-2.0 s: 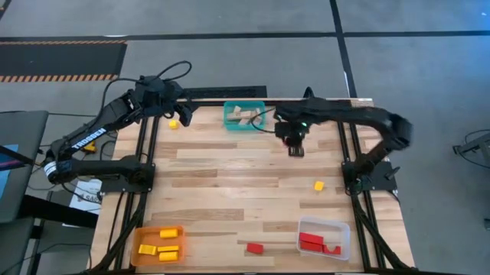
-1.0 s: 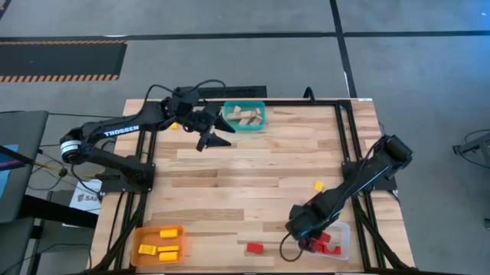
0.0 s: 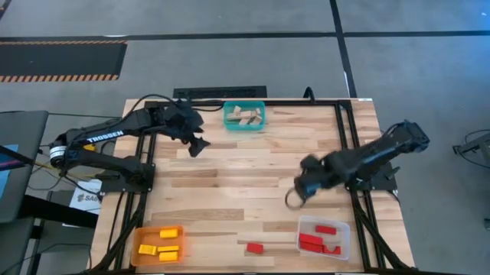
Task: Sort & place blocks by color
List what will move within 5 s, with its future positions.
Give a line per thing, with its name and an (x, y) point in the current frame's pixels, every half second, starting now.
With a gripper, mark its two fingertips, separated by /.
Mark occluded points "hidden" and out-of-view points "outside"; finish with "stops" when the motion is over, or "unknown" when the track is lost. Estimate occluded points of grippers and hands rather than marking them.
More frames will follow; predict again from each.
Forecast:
yellow cube: hidden (318, 186) (318, 186) (299, 190) (253, 197) (207, 205) (191, 217) (183, 230) (176, 240) stops
yellow cylinder block: (168, 233) (168, 233) (168, 233) (168, 233) (168, 233) (168, 233) (165, 234) (161, 235) stops
robot's left gripper: (205, 133)/(211, 145) (193, 132)/(200, 143) (194, 129)/(201, 140) (193, 124)/(200, 135) (186, 131)/(193, 142) (173, 138)/(178, 150) (172, 135)/(179, 145) (170, 133)/(178, 142) (163, 133)/(174, 141) (164, 118)/(178, 121) (170, 122)/(183, 122)
robot's right gripper: (307, 190)/(320, 181) (314, 175)/(328, 172) (312, 185)/(327, 183) (313, 186)/(322, 185) (264, 172)/(267, 170) (205, 202)/(203, 196) (172, 225)/(169, 219) (174, 237)/(171, 228) (176, 238)/(174, 223) (224, 210)/(222, 193) (240, 194)/(241, 176)

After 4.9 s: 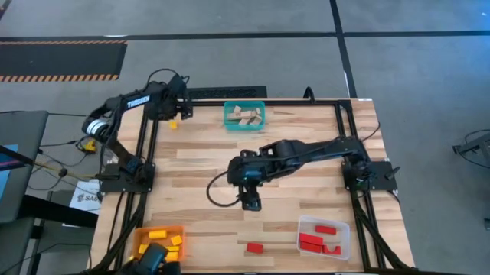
yellow cube: (176, 240) (176, 240) (176, 240) (176, 240) (176, 240) (176, 244) (177, 250) (178, 251) (178, 249) (181, 238) (181, 234)
yellow cube: (173, 124) (173, 124) (175, 125) (179, 128) (184, 131) hidden hidden (165, 236) (164, 249) (166, 240) (163, 232)
orange plastic bin: (158, 246) (158, 246) (158, 246) (158, 246) (158, 246) (158, 250) (158, 256) (158, 258) (159, 255) (162, 244) (163, 239)
yellow cylinder block: (158, 235) (158, 235) (158, 235) (158, 235) (158, 235) (158, 239) (158, 249) (158, 252) (160, 251) (163, 242) (163, 238)
yellow rectangular block: (148, 250) (148, 250) (148, 250) (148, 250) (148, 250) (148, 253) (148, 260) (148, 265) hidden (151, 250) hidden
thin yellow block: (168, 248) (168, 248) (168, 248) (168, 248) (168, 248) (168, 252) (170, 259) (173, 263) (173, 260) (175, 249) (177, 243)
yellow cylinder block: (168, 256) (168, 256) (168, 256) (168, 256) (168, 256) (168, 259) (166, 266) (165, 269) (166, 266) (170, 255) (170, 251)
robot's left gripper: (169, 120)/(182, 119) (169, 123)/(182, 122) (173, 125)/(179, 125) (176, 117)/(181, 117) (176, 157)/(180, 159) (158, 213)/(161, 217) (162, 223)/(163, 228) (162, 245)/(162, 250) (163, 244)/(162, 250) (164, 229)/(163, 247) (168, 237)/(165, 256)
robot's right gripper: (238, 198)/(238, 179) (254, 185)/(257, 167) (280, 185)/(282, 165) (314, 184)/(314, 161) (306, 192)/(304, 172) (271, 234)/(267, 215) (251, 251)/(253, 234) (249, 251)/(251, 235) (254, 256)/(257, 240) (259, 256)/(261, 240) (259, 257)/(261, 241)

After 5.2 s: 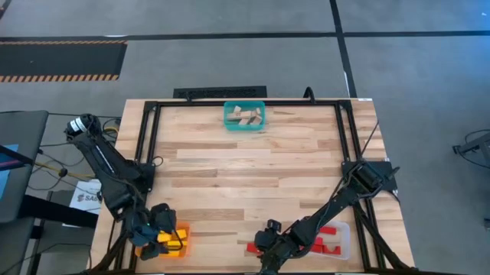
short red block: (255, 248) (255, 249) (257, 238) hidden hidden (319, 233) stops
robot's left gripper: (171, 235)/(168, 253) (182, 231)/(178, 250) (185, 227)/(182, 245) (201, 217)/(198, 236) (216, 197)/(214, 214) (204, 162)/(205, 179) (192, 155)/(191, 167) (189, 151)/(189, 159) (196, 159)/(196, 159) (198, 158)/(198, 158) (192, 156)/(192, 156)
robot's right gripper: (259, 258)/(261, 242) (257, 253)/(260, 239) (262, 242)/(263, 236) (322, 239)/(324, 232) (329, 239)/(332, 227) (306, 201)/(311, 187) (306, 165)/(306, 162) (312, 151)/(312, 151) (308, 150)/(308, 150) stops

